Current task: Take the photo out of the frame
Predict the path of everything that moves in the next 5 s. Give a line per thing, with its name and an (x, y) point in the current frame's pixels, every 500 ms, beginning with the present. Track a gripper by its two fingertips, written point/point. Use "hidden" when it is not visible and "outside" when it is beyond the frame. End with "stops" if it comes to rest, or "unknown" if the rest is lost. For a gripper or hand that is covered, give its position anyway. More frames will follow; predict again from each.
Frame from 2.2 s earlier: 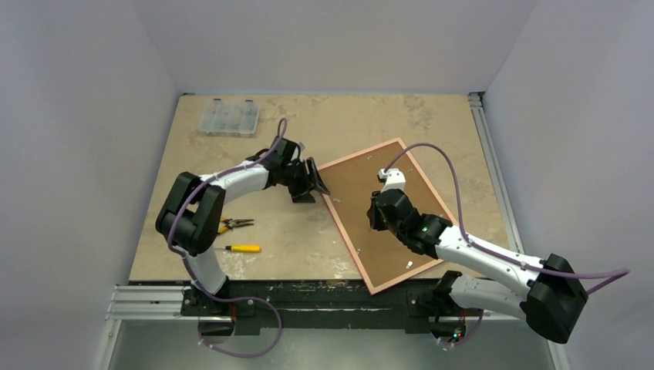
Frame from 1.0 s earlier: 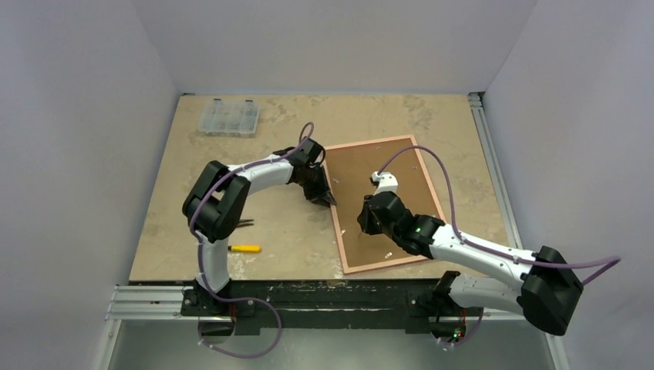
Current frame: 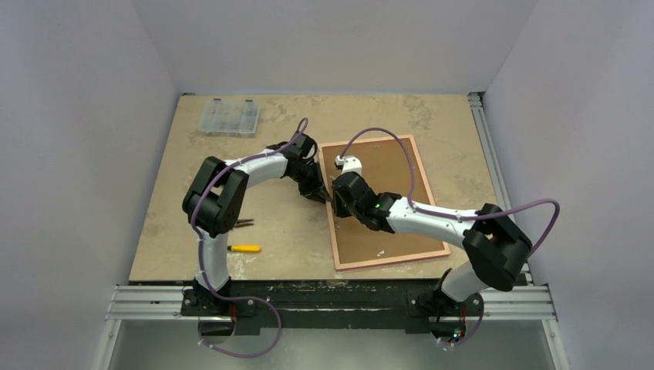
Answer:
orange-handled screwdriver: hidden hidden hidden hidden hidden (390, 233) (355, 227) (298, 218) (261, 215) (263, 223) (261, 222)
robot's left gripper: (329, 201)/(330, 200) (329, 201)/(330, 200) (329, 201)/(330, 200) (329, 201)/(329, 200) (325, 200)/(333, 196) (324, 198)/(335, 192) (298, 144)/(312, 146) (280, 148)/(295, 152) (284, 155)/(300, 161) stops
robot's right gripper: (334, 204)/(336, 203) (332, 206)/(334, 206) (333, 209)/(335, 209) (338, 211)/(340, 210) (371, 213)/(374, 213) (386, 222)/(389, 222) (352, 223)/(354, 223) (263, 205)/(265, 206) (256, 214)/(258, 214) (258, 220)/(262, 221) (254, 220)/(261, 223)

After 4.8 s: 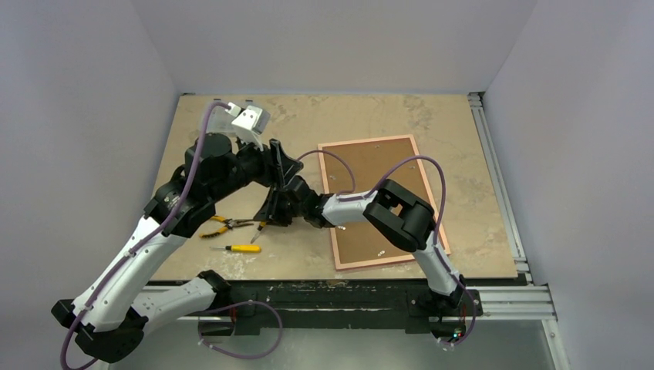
robot's left gripper: (286, 156)/(301, 163) (287, 157)/(302, 163) (286, 156)/(301, 161) (293, 166)/(306, 160) (308, 186)/(316, 177) (309, 198)/(316, 186) (322, 201)/(328, 188) (333, 202)/(339, 191) (335, 195)/(338, 193) stops
robot's right gripper: (255, 220)/(261, 222) (255, 222)/(264, 225) (281, 217)/(296, 217) (327, 247)/(345, 243) (329, 247)/(340, 245) (334, 245)/(334, 245) (336, 235)/(336, 235) (336, 234)/(337, 234) (332, 230)/(338, 229) (318, 222)/(342, 216) (330, 223)/(344, 218)

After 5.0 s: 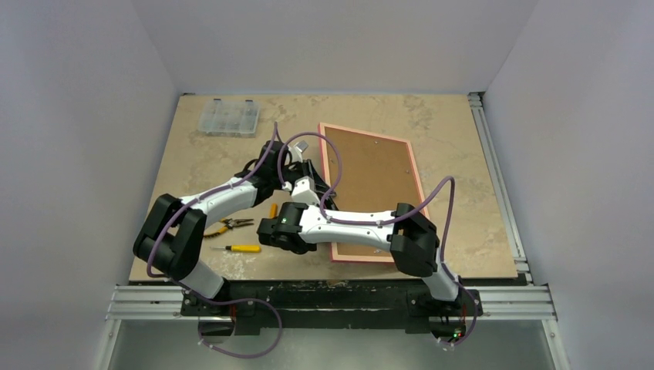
pink picture frame: (374, 194) (374, 194) (375, 193) (379, 185) (386, 165) (399, 147) (400, 136) (400, 145) (391, 152) (372, 153) (350, 152)
sunset photo: hidden hidden hidden hidden hidden hidden (399, 137) (399, 146) (391, 153) (372, 153) (350, 152)
brown backing board: (374, 194) (374, 194) (375, 193) (380, 185) (387, 166) hidden hidden hidden hidden hidden hidden
robot's left gripper: (333, 197)/(335, 195) (332, 197)/(335, 195) (330, 195)/(336, 189) (284, 147)/(296, 141) (272, 149)/(284, 141) (275, 150)/(285, 142) (277, 151)/(287, 142) stops
robot's right gripper: (330, 223)/(344, 218) (337, 223)/(349, 219) (341, 219)/(348, 216) (347, 206)/(353, 204) (361, 168)/(367, 167) (389, 145)/(395, 145) (407, 128)/(411, 130) (428, 153)/(431, 156) (419, 171)/(421, 174) (405, 178)/(407, 181) (374, 177)/(377, 180)

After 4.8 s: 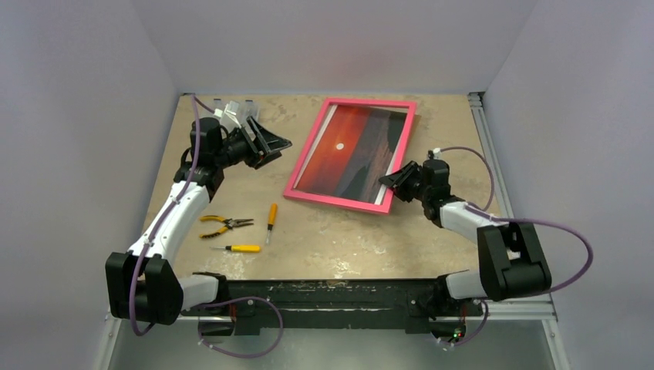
pink picture frame: (354, 152) (341, 150) (340, 152) (339, 153) (339, 149) (383, 149) (411, 158) (422, 168) (421, 173) stops
sunset photo: (354, 152) (342, 150) stops
robot's left gripper: (282, 152)/(290, 143) (283, 152)/(291, 142) (284, 152)/(292, 142) (286, 152)/(293, 143) (286, 152)/(293, 143) (289, 154)/(296, 145) (303, 162)/(310, 154) stops
robot's right gripper: (380, 181)/(383, 184) (371, 178)/(373, 181) (370, 183)/(380, 190) (375, 192)/(379, 194) (377, 182)/(381, 183) (416, 176)/(420, 178) (458, 197)/(463, 199) (452, 192)/(475, 198) (360, 172)/(384, 183) (351, 178)/(368, 186) (358, 183)/(361, 184)

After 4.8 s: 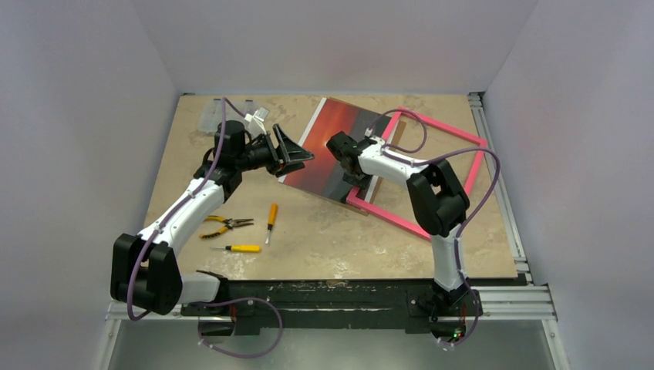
pink picture frame: (421, 173) (430, 179) (438, 185) (445, 189) stops
robot's left gripper: (305, 164)/(313, 156) (305, 164)/(313, 156) (305, 164)/(313, 156) (305, 165)/(313, 156) (306, 166)/(314, 157) (310, 169)/(318, 161) (323, 186)/(334, 180) (319, 186)/(332, 182) (331, 169)/(344, 163) (328, 179)/(340, 174) (303, 161)/(315, 152)
robot's right gripper: (357, 183)/(362, 185) (366, 187)/(370, 188) (380, 201)/(384, 203) (383, 205)/(387, 207) (385, 201)/(389, 202) (370, 189)/(395, 195) (365, 205)/(386, 211) (387, 189)/(410, 196) (380, 166)/(401, 173) (363, 181)/(374, 188) (337, 181)/(350, 186)

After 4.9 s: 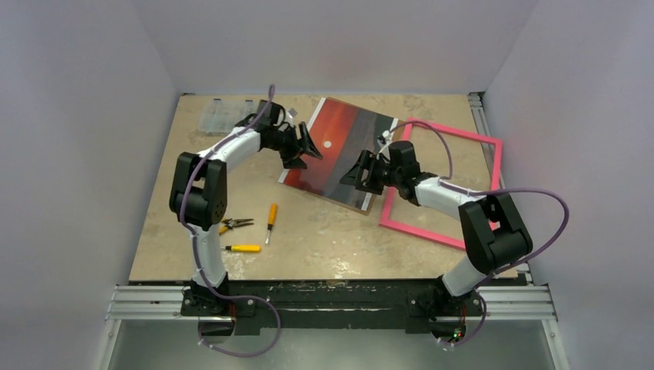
robot's left gripper: (309, 166)/(322, 158) (287, 170)/(300, 159) (274, 180)/(289, 168) (276, 182)/(291, 171) (281, 182)/(293, 171) (280, 182)/(291, 172) (286, 175)/(288, 174) (289, 175)/(289, 175) stops
robot's right gripper: (341, 181)/(354, 187) (327, 185)/(347, 183) (333, 192)/(353, 188) (332, 192)/(352, 188) (331, 191)/(351, 187) (330, 190)/(351, 186) (333, 188)/(354, 184) (331, 191)/(354, 183) (305, 188)/(321, 171) (315, 185)/(323, 174) (316, 180)/(320, 174)

